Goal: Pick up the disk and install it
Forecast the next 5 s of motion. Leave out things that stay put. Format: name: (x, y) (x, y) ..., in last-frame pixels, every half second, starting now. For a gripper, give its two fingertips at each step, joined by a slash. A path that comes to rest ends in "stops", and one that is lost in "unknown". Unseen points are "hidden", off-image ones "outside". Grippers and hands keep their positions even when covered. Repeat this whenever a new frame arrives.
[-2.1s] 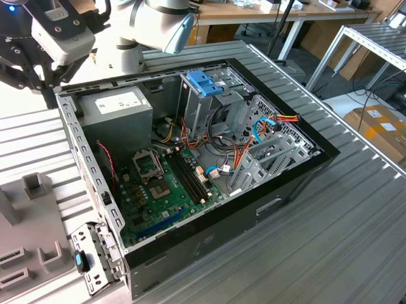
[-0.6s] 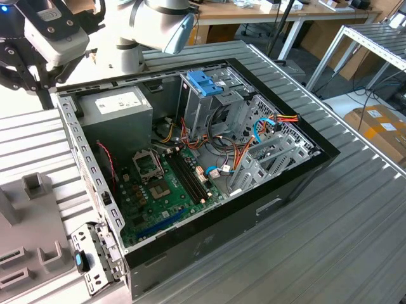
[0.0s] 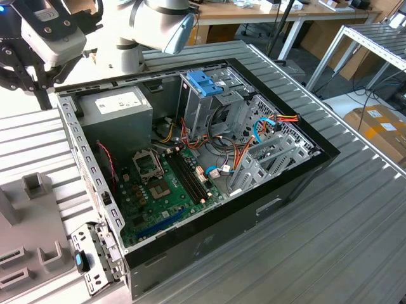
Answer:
gripper: (47, 109)/(47, 109) (46, 109)/(46, 109) (44, 109)/(44, 110) (43, 110)/(43, 110) (41, 110)/(41, 110) (40, 110)/(39, 111) (38, 111)/(37, 111) (36, 111)/(35, 111) (34, 112)/(34, 112) stops

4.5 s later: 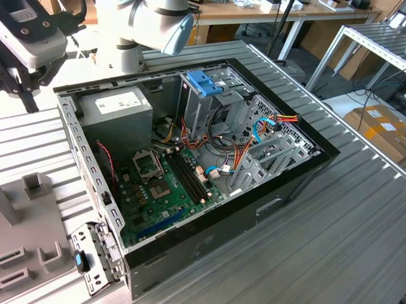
gripper: (33, 112)/(33, 112) (32, 112)/(32, 112) (31, 112)/(30, 112) (29, 113)/(29, 113) (28, 113)/(27, 113) (26, 113)/(26, 113) (25, 114)/(24, 114) (24, 114)/(23, 114) (22, 114)/(22, 114) stops

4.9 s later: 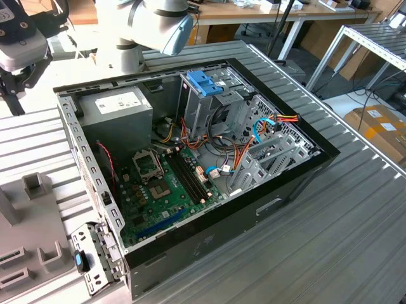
gripper: (20, 115)/(19, 115) (19, 115)/(18, 115) (17, 115)/(16, 115) (15, 116)/(15, 116) (13, 116)/(13, 116) (12, 116)/(11, 117) (10, 117)/(10, 117) (9, 117)/(8, 117) (7, 117)/(7, 117) stops

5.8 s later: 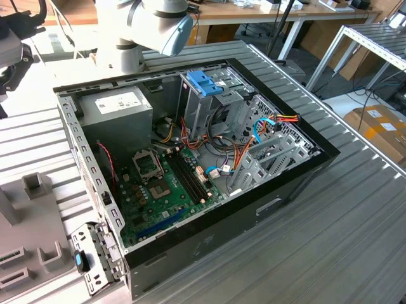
gripper: (3, 118)/(2, 118) (2, 118)/(1, 119) (0, 119)/outside outside outside outside outside outside outside outside outside

